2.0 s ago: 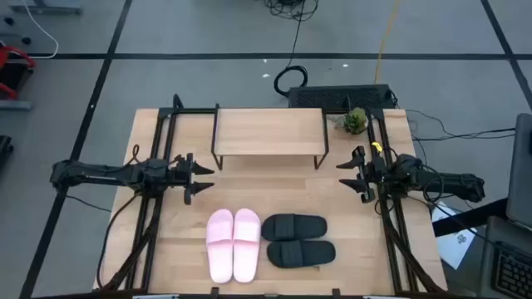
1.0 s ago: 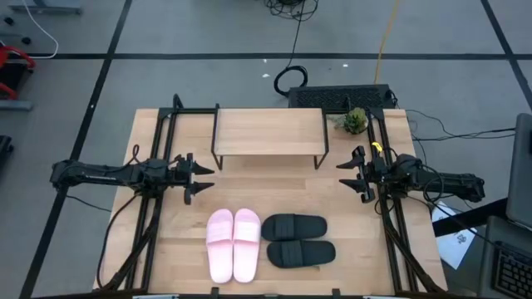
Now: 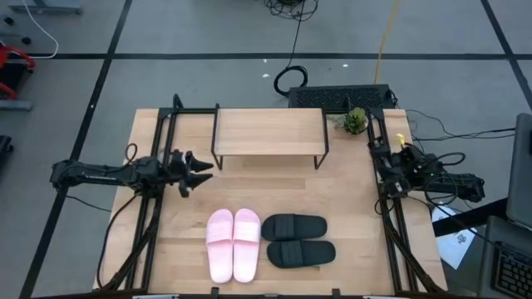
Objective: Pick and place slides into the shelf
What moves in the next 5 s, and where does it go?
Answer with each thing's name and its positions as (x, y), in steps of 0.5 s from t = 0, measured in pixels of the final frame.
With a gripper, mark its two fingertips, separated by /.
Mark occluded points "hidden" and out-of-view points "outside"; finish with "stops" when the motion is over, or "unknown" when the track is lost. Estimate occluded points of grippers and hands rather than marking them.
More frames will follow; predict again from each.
robot's left gripper: (215, 167)/(214, 176) (205, 153)/(200, 159) (202, 162)/(197, 171) (203, 242)/(204, 253) (201, 266)/(208, 275) (213, 246)/(220, 255) (210, 246)/(217, 256) (204, 246)/(211, 257) (215, 242)/(221, 253) (223, 243)/(228, 257) (218, 242)/(223, 256)
robot's right gripper: (371, 167)/(365, 154) (379, 154)/(372, 142) (374, 158)/(362, 143) (375, 155)/(364, 138) (370, 155)/(359, 139) (372, 157)/(360, 142) (366, 159)/(354, 145) (365, 160)/(353, 145) (362, 159)/(351, 143) (356, 156)/(346, 141) (356, 156)/(346, 142)

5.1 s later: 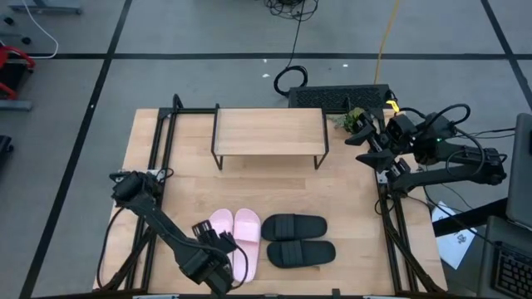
pink slide sandal: (219, 246) (219, 246) (219, 246) (219, 246) (219, 245) (219, 241) (218, 236) (218, 233) (218, 233) (218, 237) (222, 226)
robot's left gripper: (216, 237)/(221, 250) (215, 239)/(221, 252) (214, 239)/(220, 252) (211, 236)/(218, 248) (211, 229)/(218, 240) (206, 219)/(214, 228) (206, 214)/(214, 224) (207, 213)/(211, 217) (209, 217)/(209, 217) (210, 219)/(210, 219) (214, 209)/(214, 209)
robot's right gripper: (356, 156)/(346, 142) (355, 156)/(345, 143) (348, 160)/(340, 146) (348, 160)/(340, 146) (349, 160)/(340, 146) (342, 161)/(334, 147) (340, 161)/(332, 147) (340, 162)/(332, 147) (340, 161)/(332, 147) (340, 161)/(332, 147) (334, 152)/(328, 139)

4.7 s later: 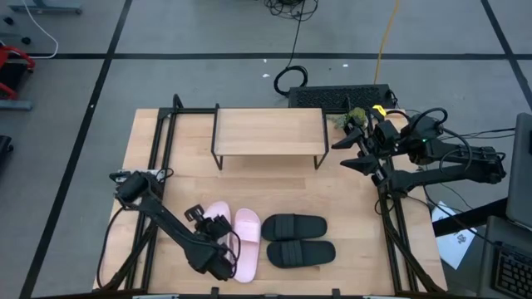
pink slide sandal: (217, 238) (226, 218) (232, 170) (239, 121) (238, 124) (237, 126) (234, 125) (232, 128) (230, 128) stops
robot's left gripper: (210, 218)/(210, 218) (223, 198)/(223, 198) (234, 125)/(234, 125) (233, 102)/(233, 102) (235, 106)/(235, 106) (232, 109)/(232, 109) (230, 108)/(230, 108) (229, 110)/(229, 110) (229, 111)/(229, 111) (224, 113)/(224, 113) (224, 113)/(225, 115)
robot's right gripper: (340, 161)/(332, 147) (329, 147)/(325, 134) (332, 139)/(326, 125) (328, 128)/(326, 115) (327, 128)/(325, 114) (325, 130)/(324, 115) (325, 127)/(324, 113) (325, 122)/(326, 109) stops

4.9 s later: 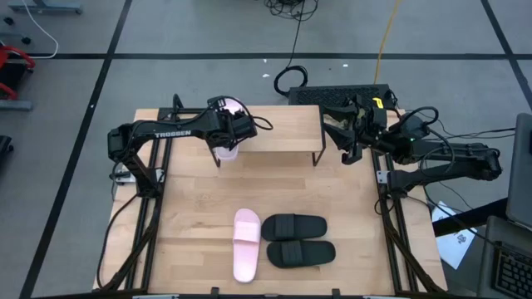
robot's left gripper: (224, 113)/(225, 115) (224, 112)/(225, 117) (221, 110)/(225, 120) (220, 107)/(225, 119) (225, 172)/(227, 186) (253, 245)/(255, 259) (245, 235)/(248, 248) (245, 232)/(248, 244) (244, 228)/(248, 239) (246, 224)/(247, 228) (240, 222)/(240, 222)
robot's right gripper: (323, 123)/(323, 109) (323, 123)/(323, 109) (324, 122)/(324, 108) (318, 125)/(319, 111) (315, 119)/(317, 106) (314, 124)/(315, 111) (325, 139)/(322, 125) (326, 138)/(323, 124) (326, 139)/(323, 125) stops

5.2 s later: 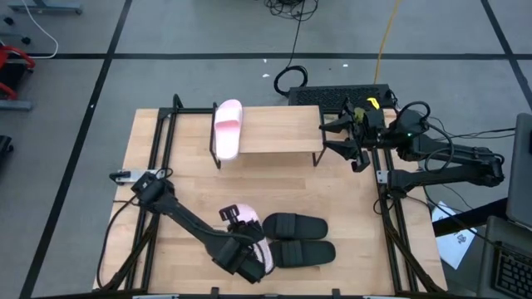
pink slide sandal: (253, 238) (254, 208) (251, 159) (260, 127) (264, 124) (262, 125) (259, 126) (259, 130) (258, 131) stops
robot's left gripper: (245, 224)/(245, 224) (250, 195)/(250, 195) (250, 140)/(250, 140) (264, 104)/(264, 104) (263, 108)/(263, 108) (262, 111)/(262, 111) (259, 111)/(259, 111) (262, 116)/(262, 116) (260, 114)/(260, 114) (258, 116)/(258, 116) (252, 120)/(252, 120)
robot's right gripper: (323, 141)/(320, 128) (332, 129)/(329, 115) (330, 114)/(331, 101) stops

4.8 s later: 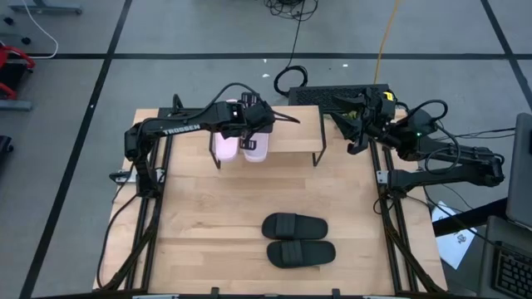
robot's left gripper: (257, 117)/(257, 117) (250, 121)/(250, 122) (247, 117)/(247, 120) (246, 115)/(246, 118) (247, 118)/(247, 121) (244, 113)/(245, 119) (244, 112)/(246, 120) (245, 113)/(246, 121) (245, 113)/(246, 121) (244, 110)/(246, 119) (239, 112)/(241, 121)

